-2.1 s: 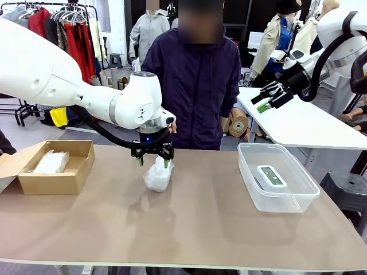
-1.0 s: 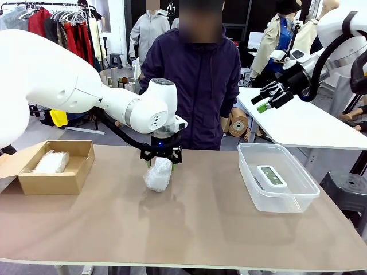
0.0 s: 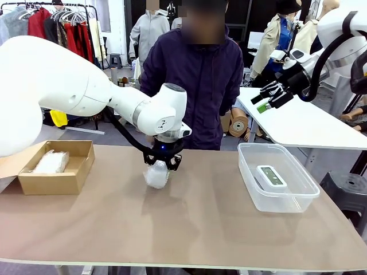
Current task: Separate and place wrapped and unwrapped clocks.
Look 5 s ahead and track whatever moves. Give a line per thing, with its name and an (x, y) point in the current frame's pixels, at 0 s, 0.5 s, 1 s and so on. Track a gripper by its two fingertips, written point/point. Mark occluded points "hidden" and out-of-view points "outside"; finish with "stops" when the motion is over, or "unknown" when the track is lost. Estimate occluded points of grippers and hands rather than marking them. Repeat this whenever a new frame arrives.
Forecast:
bubble-wrapped clock: (158, 172) (161, 148) (164, 114) (167, 104) (169, 99) (169, 99) (168, 97) (159, 85) (118, 87) (103, 100) (97, 107)
robot's left gripper: (166, 175)/(153, 172) (169, 155)/(156, 151) (174, 117)/(160, 114) (178, 99)/(164, 96) (178, 101)/(164, 98) (178, 101)/(164, 98) (178, 102)/(164, 99) (173, 83)/(157, 87) (127, 85)/(111, 89) (112, 102)/(96, 105) (111, 101)/(95, 104)

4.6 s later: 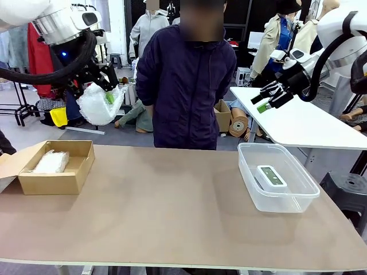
bubble-wrapped clock: (102, 103) (95, 108) (72, 130) (55, 153) (55, 156) (57, 155) (59, 153) (61, 151) (64, 155) (66, 160) (69, 163)
robot's left gripper: (112, 102)/(96, 105) (111, 102)/(95, 105) (78, 129)/(61, 132) (64, 156)/(47, 158) (63, 158)/(48, 158) (63, 158)/(48, 159) (65, 152)/(51, 153) (67, 153)/(55, 153) (70, 161)/(58, 161) (75, 165)/(63, 166) (76, 166)/(60, 167)

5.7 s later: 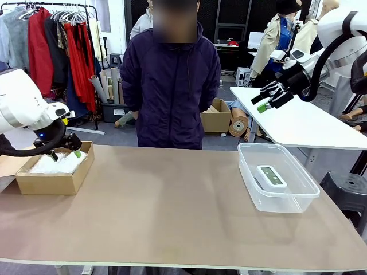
robot's left gripper: (78, 157)/(56, 160) (78, 155)/(56, 157) (78, 156)/(56, 158) (78, 155)/(56, 158) (78, 155)/(56, 158) (77, 153)/(56, 156) (69, 132)/(59, 133) (72, 112)/(76, 104) (68, 104)/(76, 94) (67, 106)/(75, 96) (59, 108)/(70, 98)

